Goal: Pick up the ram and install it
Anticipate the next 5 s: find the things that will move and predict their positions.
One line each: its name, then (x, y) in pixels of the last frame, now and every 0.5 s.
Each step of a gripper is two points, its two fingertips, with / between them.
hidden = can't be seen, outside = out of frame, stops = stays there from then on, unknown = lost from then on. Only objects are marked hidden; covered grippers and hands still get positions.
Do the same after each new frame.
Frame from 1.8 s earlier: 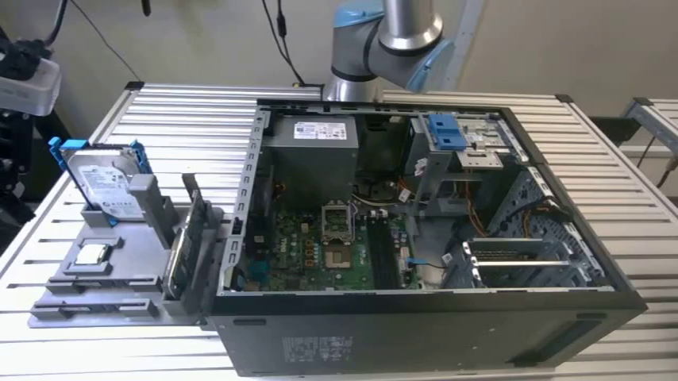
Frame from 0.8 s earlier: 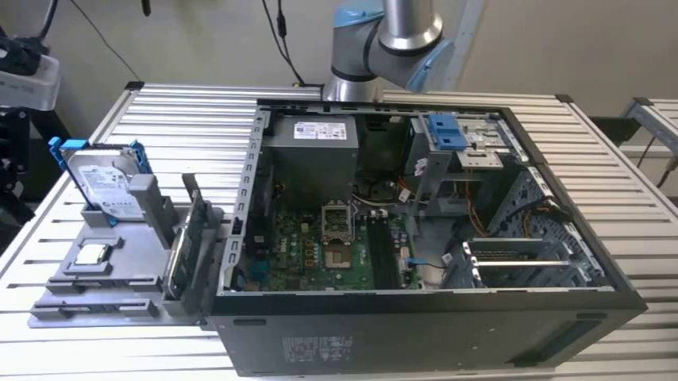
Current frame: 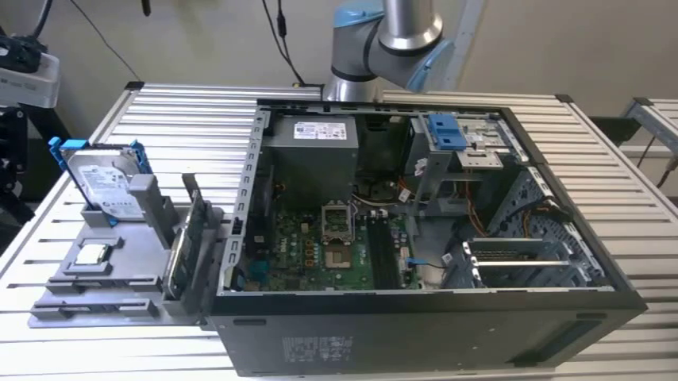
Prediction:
gripper: (25, 223)/(24, 224) (25, 223)/(24, 224) (30, 218)/(20, 230) (34, 213)/(15, 235) (34, 214)/(16, 235) (37, 217)/(19, 239) (40, 220)/(22, 242) (42, 223)/(25, 244) (44, 225)/(28, 247) (46, 228)/(30, 249) (48, 230)/(33, 252)

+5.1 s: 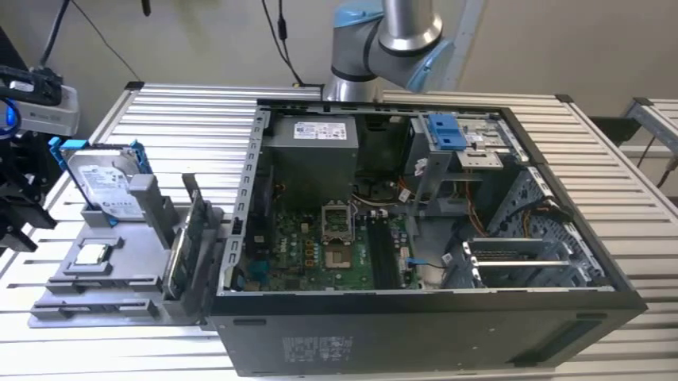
gripper: (49, 231)/(33, 252) (51, 233)/(36, 254) (52, 235)/(38, 256) (54, 237)/(40, 258) (56, 239)/(42, 261) (59, 243)/(46, 264) (62, 246)/(49, 267) (64, 249)/(52, 270) (66, 251)/(54, 272) (68, 253)/(56, 274) (70, 255)/(58, 275)

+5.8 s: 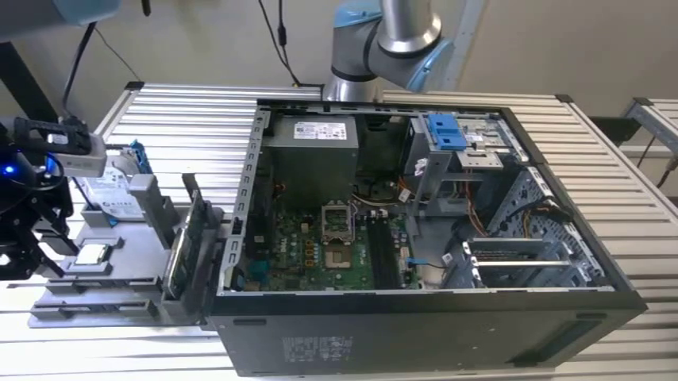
gripper: (72, 257)/(60, 278) (73, 258)/(62, 279) (74, 260)/(63, 280) (76, 261)/(64, 281) (77, 262)/(65, 283) (77, 263)/(66, 283) (78, 264)/(67, 284) (80, 265)/(68, 286) (82, 268)/(71, 288) (83, 270)/(73, 290) (85, 272)/(75, 292)

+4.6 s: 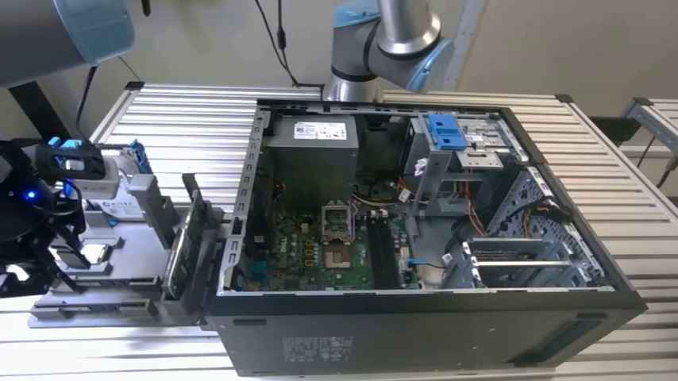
gripper: (84, 271)/(73, 291) (86, 273)/(75, 293) (87, 274)/(77, 294) (88, 275)/(78, 295) (88, 275)/(78, 295) (89, 277)/(79, 296) (91, 278)/(80, 298) (92, 280)/(82, 300) (93, 283)/(83, 303) (93, 288)/(84, 308) (91, 292)/(81, 312)

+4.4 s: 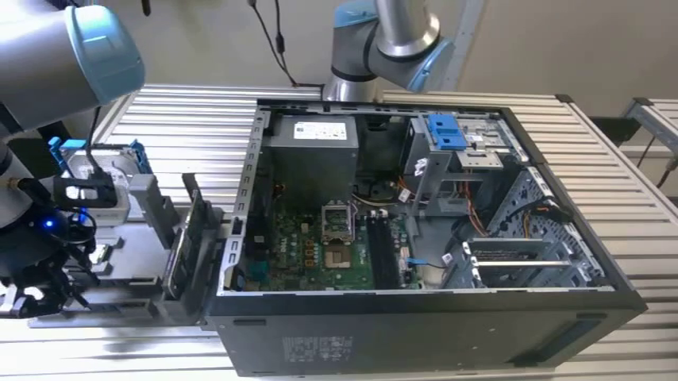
gripper: (94, 287)/(84, 307) (92, 291)/(82, 311) (90, 294)/(81, 313) (94, 296)/(85, 315) (95, 297)/(86, 317) (96, 299)/(88, 318) (96, 299)/(88, 318) (95, 302)/(89, 315) (93, 307)/(92, 310) stops

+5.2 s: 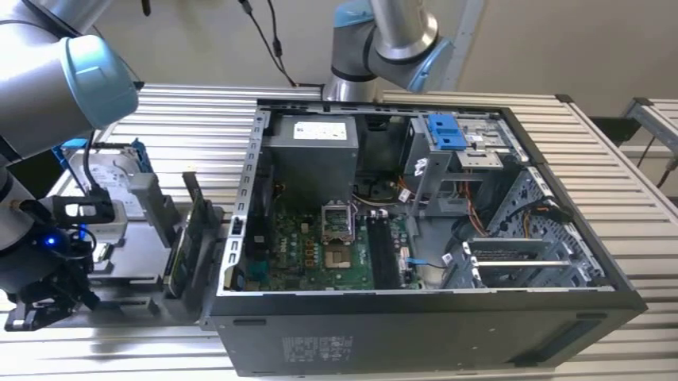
RAM stick: (91, 307) (91, 305) (89, 304) (87, 302) (85, 300) (83, 298) (81, 296) (79, 294) (77, 291) (74, 289) (72, 287)
gripper: (93, 307)/(92, 310) (92, 306)/(91, 309) (90, 304)/(89, 307) (88, 302)/(86, 305) (86, 300)/(85, 303) (84, 298)/(83, 302) (83, 297)/(81, 300) (81, 295)/(80, 298) (79, 293)/(78, 296) (77, 291)/(76, 294) (75, 289)/(73, 292)

